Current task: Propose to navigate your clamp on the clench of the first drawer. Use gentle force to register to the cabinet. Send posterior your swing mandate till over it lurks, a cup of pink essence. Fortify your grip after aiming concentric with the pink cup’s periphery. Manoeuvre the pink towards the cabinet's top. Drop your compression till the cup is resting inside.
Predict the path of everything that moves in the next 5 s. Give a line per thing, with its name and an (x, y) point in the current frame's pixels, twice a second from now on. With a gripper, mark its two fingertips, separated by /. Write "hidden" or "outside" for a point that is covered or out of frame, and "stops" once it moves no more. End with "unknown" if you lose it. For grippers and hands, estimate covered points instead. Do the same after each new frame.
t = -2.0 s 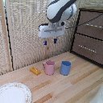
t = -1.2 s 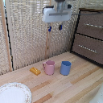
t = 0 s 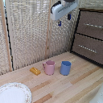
gripper: (68, 20)/(60, 25) (70, 18)/(63, 25) (72, 19)/(66, 27) (73, 20)/(68, 30) (78, 19)/(74, 29) (85, 19)/(79, 28) (91, 19)/(84, 28) (93, 21)/(87, 30) (97, 23)/(92, 33) (101, 21)/(97, 30) (99, 24)/(96, 31)

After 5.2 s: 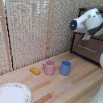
brown fabric drawer with metal handle: (92, 25) (90, 26) (87, 28) (87, 28) stops
gripper: (98, 26)/(96, 30) (94, 26)/(94, 28) (87, 28)/(87, 30) (83, 30)/(83, 31) (80, 26)/(78, 32) (77, 22)/(73, 32) (75, 26)/(70, 35) (73, 30)/(66, 38) (69, 35)/(62, 42) (66, 42)/(59, 48) (65, 44)/(59, 50)

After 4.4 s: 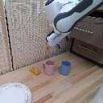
pink mug: (50, 68) (50, 68) (50, 68) (50, 68) (50, 68) (50, 68) (50, 68) (50, 68) (50, 67) (50, 67) (51, 58)
gripper: (67, 41)/(59, 47) (65, 43)/(59, 49) (64, 48)/(58, 53) (64, 53)/(56, 57) (60, 56)/(51, 59) (58, 59)/(50, 62) (58, 61)/(50, 64) (60, 63)/(52, 66) (58, 64)/(54, 66) (56, 64)/(55, 64) (55, 57)/(55, 57)

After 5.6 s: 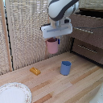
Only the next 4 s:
pink mug: (52, 46) (54, 33) (57, 22) (62, 11) (69, 1) (80, 1) (89, 0) hidden hidden
gripper: (58, 43)/(57, 43) (59, 33)/(59, 33) (61, 20)/(60, 20) (63, 8)/(62, 8) outside outside outside (96, 4)/(96, 4) (98, 7)/(98, 7)

